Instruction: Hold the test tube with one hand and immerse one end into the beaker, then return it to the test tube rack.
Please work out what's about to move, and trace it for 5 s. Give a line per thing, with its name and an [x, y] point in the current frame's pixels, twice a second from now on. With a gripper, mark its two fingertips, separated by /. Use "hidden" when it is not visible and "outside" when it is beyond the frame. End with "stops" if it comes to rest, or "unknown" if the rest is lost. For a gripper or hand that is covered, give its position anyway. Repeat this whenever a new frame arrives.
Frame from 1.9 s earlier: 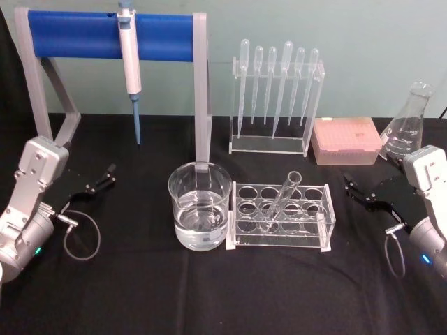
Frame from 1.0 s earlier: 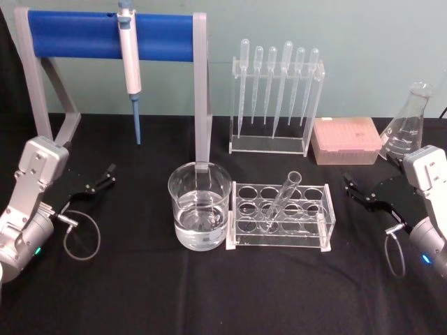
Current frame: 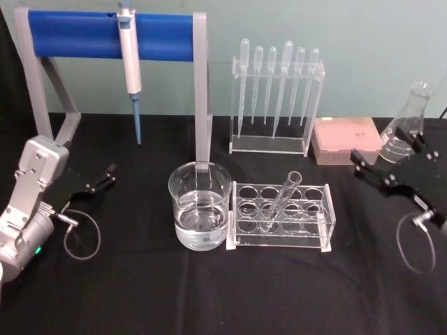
glass test tube: [280, 202] [280, 202] [280, 202] [280, 202] [280, 202] [280, 202] [281, 199] [281, 196] [284, 167] [285, 142] [283, 135]
robot's right gripper: [354, 158]/[396, 134] [322, 218]/[354, 187] [282, 218]/[314, 186] [268, 202]/[301, 172] [261, 200]/[295, 171] [267, 194]/[288, 175] [276, 188]/[283, 181] [275, 183]/[283, 176] [276, 146]/[283, 139] [277, 116]/[284, 109] [274, 114]/[281, 107]

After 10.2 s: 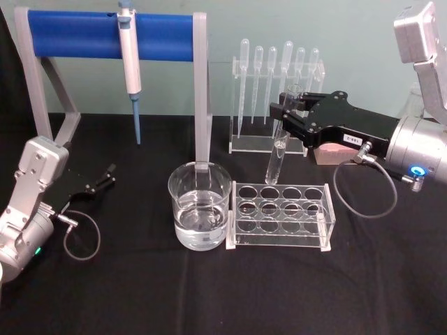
glass test tube: [282, 135] [282, 135] [282, 135] [277, 128] [267, 117] [232, 109] [210, 140] [205, 165] [203, 182] [204, 188] [204, 188]
robot's right gripper: [275, 113]/[282, 106] [275, 113]/[282, 106] [275, 113]/[282, 106] [275, 113]/[282, 106] [269, 100]/[276, 93] [220, 85]/[227, 77] [198, 117]/[204, 109] [190, 156]/[195, 147] [190, 171]/[195, 163] [192, 174]/[198, 166] [192, 174]/[198, 166]

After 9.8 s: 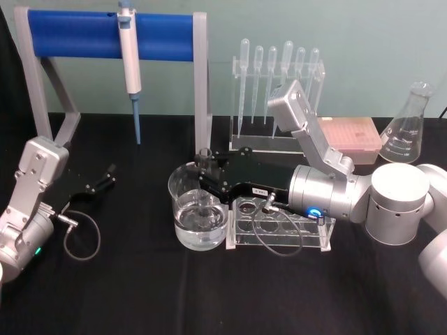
glass test tube: [204, 188] [204, 188] [204, 188] [204, 188] [204, 188] [204, 188] [204, 188] [204, 188] [204, 188] [204, 186] [200, 161]
robot's right gripper: [192, 174]/[198, 166] [192, 174]/[198, 166] [192, 174]/[198, 166] [192, 174]/[198, 166] [192, 174]/[198, 166] [192, 174]/[198, 166] [192, 174]/[198, 166] [192, 174]/[198, 166] [192, 174]/[198, 166] [192, 174]/[198, 166] [188, 143]/[194, 134]

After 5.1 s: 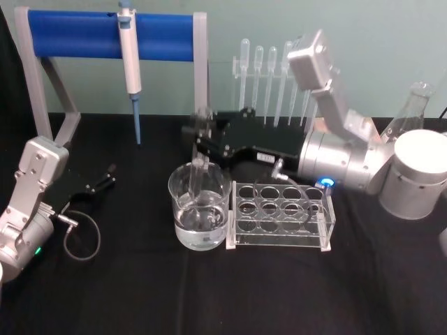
glass test tube: [199, 154] [237, 128] [271, 157] [285, 169] [282, 175] [276, 187] [274, 195] [276, 197] [281, 200] stops
robot's right gripper: [188, 134]/[193, 125] [231, 110]/[238, 100] [269, 148]/[276, 138] [278, 151]/[284, 142] [272, 157]/[279, 148] [266, 172]/[273, 164] [264, 181]/[270, 173] [262, 182]/[271, 171] [263, 151]/[289, 123] [322, 126]/[369, 107] [348, 150]/[396, 138]

